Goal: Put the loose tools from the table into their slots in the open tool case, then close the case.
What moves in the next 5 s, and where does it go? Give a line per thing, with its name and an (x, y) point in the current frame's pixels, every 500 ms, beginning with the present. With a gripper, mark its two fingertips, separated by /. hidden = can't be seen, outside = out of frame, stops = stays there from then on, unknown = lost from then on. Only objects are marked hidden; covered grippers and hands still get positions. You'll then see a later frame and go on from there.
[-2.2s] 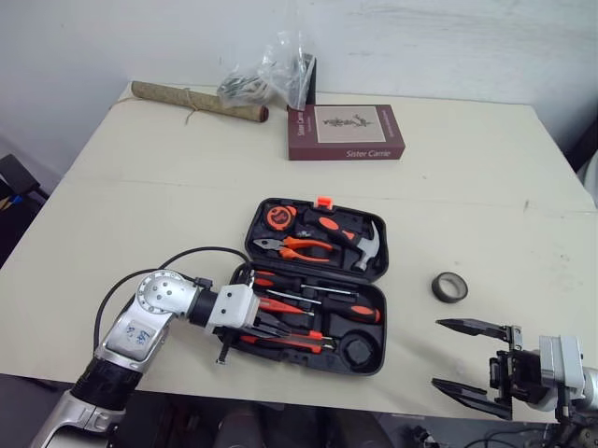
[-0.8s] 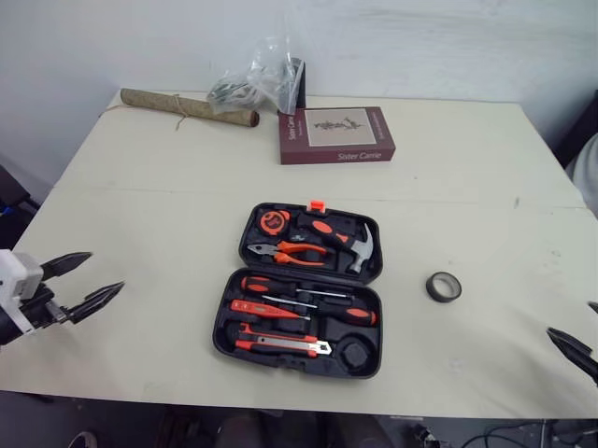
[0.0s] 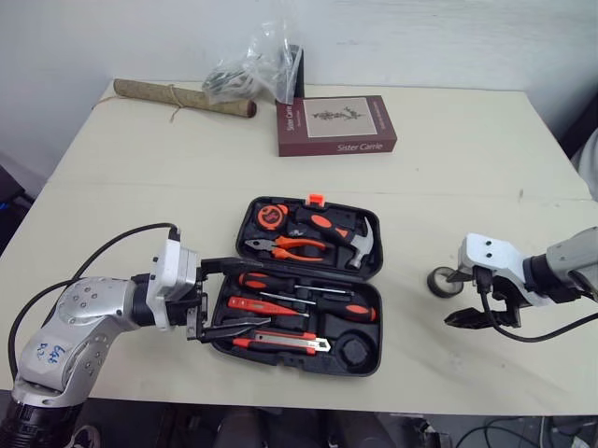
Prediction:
black tape roll: (445, 282) (444, 281) (386, 306) (354, 343) (353, 343) (359, 347) (360, 349) (359, 350) (361, 350) (364, 344) (361, 332)
left gripper: (265, 264)/(271, 320) (264, 263)/(272, 320) (273, 284)/(269, 353) (263, 299)/(263, 366) (263, 299)/(263, 366) (259, 296)/(261, 360) (250, 298)/(252, 361) (238, 289)/(243, 342) (211, 265)/(213, 277) (234, 266)/(234, 271) (234, 262)/(234, 267)
right gripper: (446, 278)/(444, 321) (439, 284)/(441, 295) (382, 318)/(385, 328) (359, 356)/(361, 367) (358, 355)/(360, 365) (350, 339)/(361, 365) (339, 349)/(343, 354) (343, 338)/(345, 343) (380, 290)/(381, 294) (369, 276)/(370, 281) (364, 265)/(365, 270)

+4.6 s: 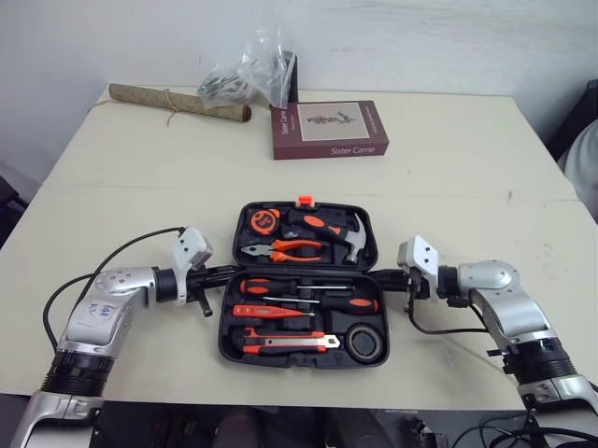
black tape roll: (364, 343) (360, 329) (361, 323) (364, 322) (358, 319) (354, 311) (356, 300) hidden hidden hidden hidden
black tool case with orange latch: (305, 286) (302, 274) (304, 268) (308, 265) (303, 263) (301, 250) (305, 248) (312, 279) (321, 292) (308, 276) (303, 259)
left gripper: (241, 268)/(241, 273) (232, 261)/(232, 265) (239, 245)/(238, 251) (254, 228)/(251, 234) (259, 223)/(256, 230) (256, 214)/(254, 220) (230, 218)/(234, 228) (178, 252)/(196, 277) (202, 240)/(213, 256) (246, 241)/(246, 247) (246, 228)/(247, 233)
right gripper: (364, 274)/(365, 280) (364, 262)/(365, 268) (367, 250)/(368, 255) (369, 237)/(370, 243) (363, 231)/(364, 237) (361, 223)/(361, 229) (376, 223)/(373, 233) (413, 248)/(404, 268) (418, 315)/(413, 328) (374, 306)/(374, 311) (361, 258)/(362, 262)

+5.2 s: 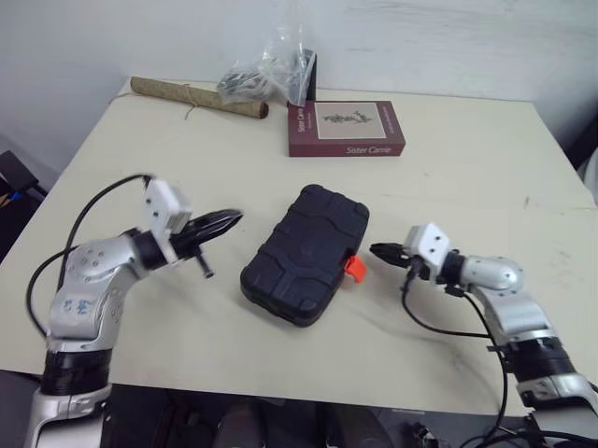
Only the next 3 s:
black tool case with orange latch: (306, 255) (305, 255) (301, 257) (297, 257) (293, 255) stops
left gripper: (241, 212)/(243, 216) (329, 234)/(329, 239) (321, 239)/(321, 243) (315, 241)/(314, 245) (312, 243)/(312, 247) (243, 247)/(255, 262) (138, 245)/(168, 276)
right gripper: (370, 246)/(370, 250) (343, 252)/(343, 257) (346, 273)/(346, 277) (343, 280)/(343, 284) (329, 261)/(329, 266) (378, 232)/(370, 252) (461, 214)/(442, 257)

